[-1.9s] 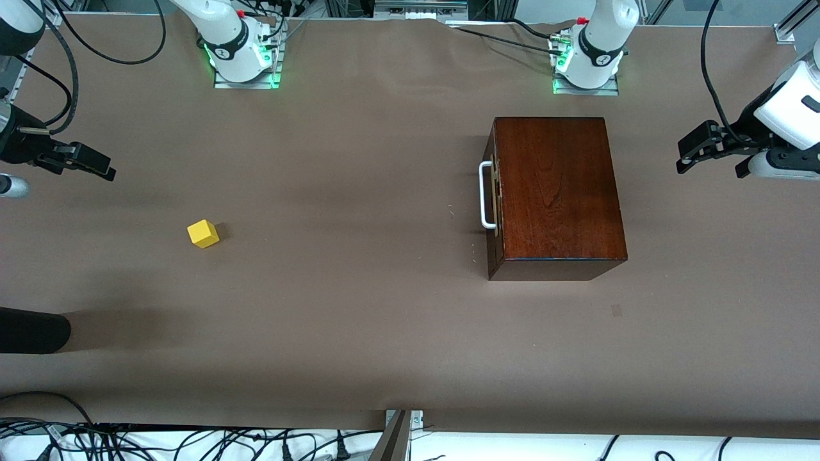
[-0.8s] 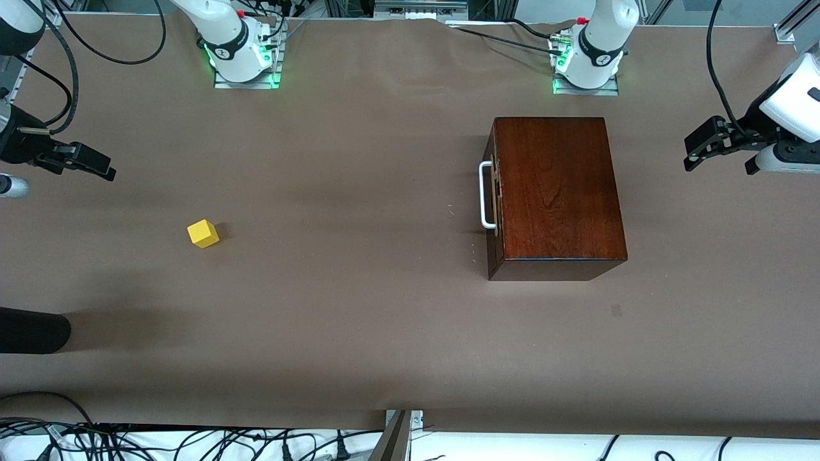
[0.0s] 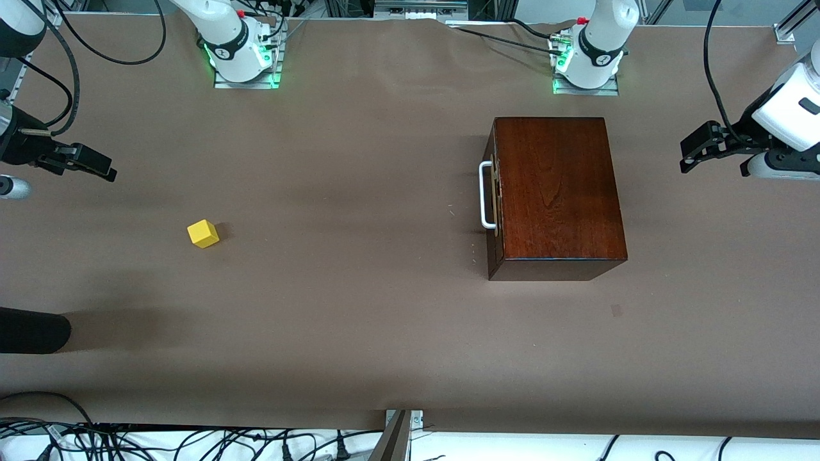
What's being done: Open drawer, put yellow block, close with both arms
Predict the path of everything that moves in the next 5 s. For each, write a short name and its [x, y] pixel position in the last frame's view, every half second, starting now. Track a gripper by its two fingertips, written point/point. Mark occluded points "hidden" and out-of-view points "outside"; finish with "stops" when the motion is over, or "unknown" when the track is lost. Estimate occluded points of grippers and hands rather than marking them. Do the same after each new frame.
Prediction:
robot's left gripper: [684, 167]/[740, 170] [682, 164]/[737, 167] [683, 164]/[737, 166] [678, 170]/[730, 171] [599, 169]/[649, 170] [487, 169]/[532, 168] [438, 187]/[477, 185] [450, 194]/[487, 192] [449, 200]/[485, 200] [447, 204]/[483, 202] [434, 204]/[470, 202]

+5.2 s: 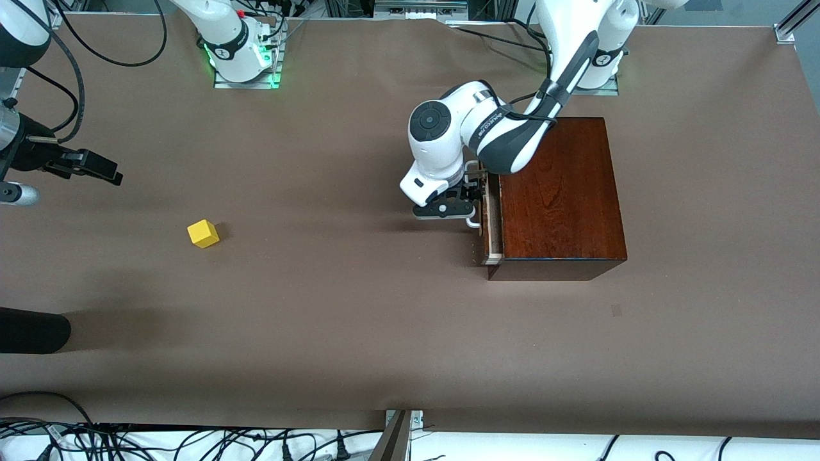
wooden drawer with white handle: [525, 195] [514, 195] [496, 195] [483, 195] [476, 195] [473, 195] [474, 195] [474, 195] [475, 195] [485, 195] [487, 195]
robot's left gripper: [432, 204]/[467, 202] [419, 203]/[454, 201] [401, 201]/[437, 200] [387, 201]/[423, 200] [382, 201]/[417, 200] [378, 199]/[414, 198] [380, 197]/[416, 196] [381, 196]/[418, 194] [383, 196]/[419, 194] [407, 196]/[441, 191] [405, 195]/[439, 189]
robot's right gripper: [73, 175]/[118, 181] [89, 188]/[134, 189] [112, 204]/[154, 197] [137, 220]/[174, 205] [161, 232]/[194, 214] [169, 241]/[201, 223] [175, 245]/[206, 228] [178, 246]/[209, 228] [182, 246]/[212, 229] [191, 243]/[208, 233] [185, 246]/[204, 235]

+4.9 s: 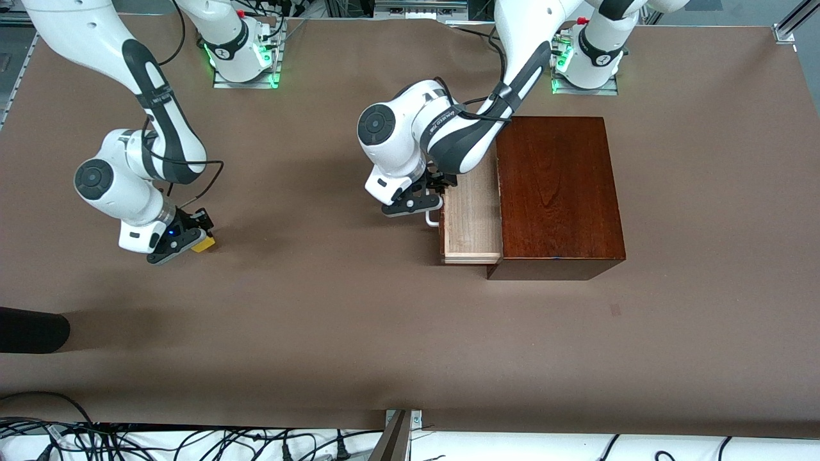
yellow block: [200, 238] [180, 238] [178, 235] [214, 224] [273, 205] [331, 186] [386, 168] [421, 172] [439, 179] [458, 187] [468, 193]
robot's left gripper: [406, 196]/[441, 190] [399, 179]/[435, 172] [420, 181]/[462, 172] [505, 180]/[553, 171] [596, 167]/[646, 165] [662, 161]/[712, 162] [683, 160]/[734, 163] [691, 158]/[741, 161] [691, 160]/[742, 163] [696, 163]/[748, 166] [694, 166]/[746, 168]
robot's right gripper: [189, 246]/[207, 235] [169, 245]/[188, 234] [160, 245]/[181, 231] [199, 234]/[220, 218] [266, 216]/[286, 198] [315, 195]/[333, 176] [380, 176]/[394, 155] [421, 178]/[433, 157] [452, 191]/[461, 171] [460, 198]/[468, 179] [464, 204]/[472, 186]

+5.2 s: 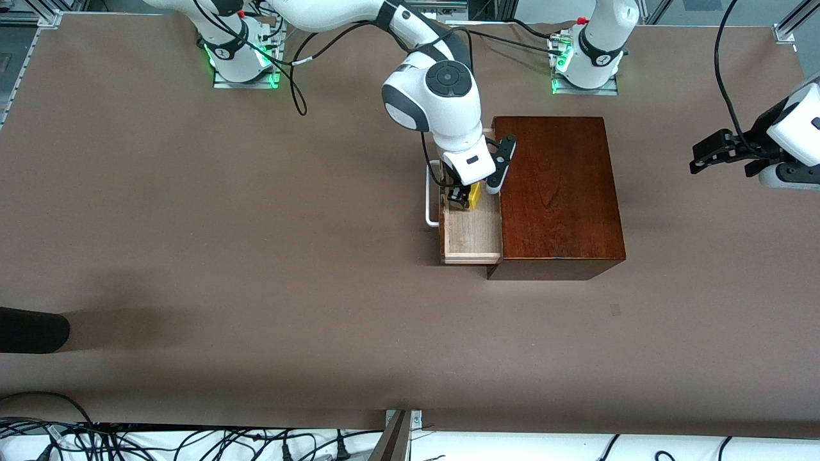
robot's right gripper: [465, 206]/[472, 188] [463, 208]/[469, 190] [463, 206]/[470, 188] [455, 209]/[467, 179] [446, 195]/[460, 164] [403, 214]/[427, 181] [310, 238]/[346, 207] [169, 235]/[218, 216] [94, 200]/[145, 196] [56, 178]/[106, 182] [48, 171]/[97, 179]

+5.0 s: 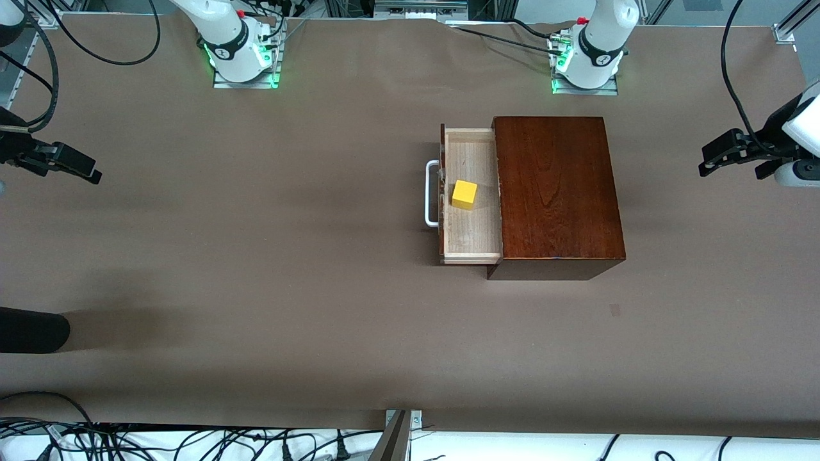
robot's left gripper: [703, 170]/[755, 173] [697, 171]/[750, 174] [677, 170]/[728, 176] [593, 169]/[643, 170] [492, 161]/[538, 150] [433, 169]/[470, 150] [413, 178]/[444, 155] [409, 183]/[429, 165] [421, 180]/[421, 179] [432, 191]/[432, 190] [427, 194]/[428, 194]

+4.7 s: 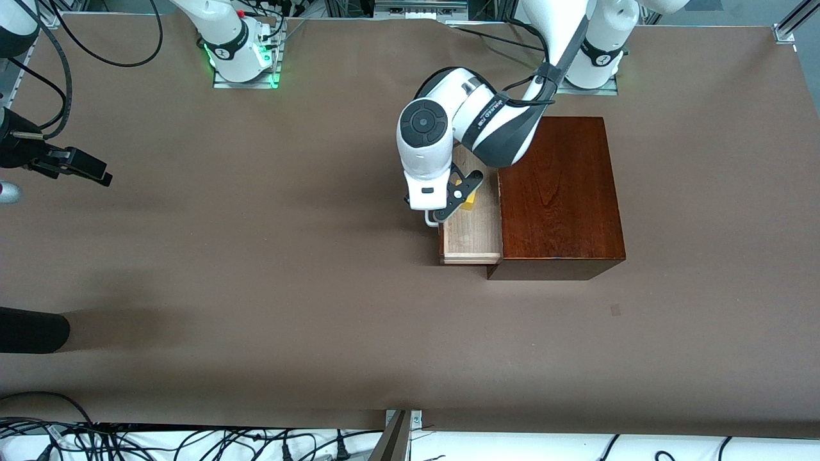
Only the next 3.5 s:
wooden drawer with white handle: [487, 195] [490, 195] [496, 196] [513, 195] [530, 195] [538, 195] stops
robot's left gripper: [428, 193]/[428, 193] [431, 198]/[431, 198] [438, 203]/[438, 203] [460, 205]/[460, 205] [491, 214]/[491, 214] [485, 209]/[488, 208] [489, 197]/[521, 184] [592, 173]/[639, 168]

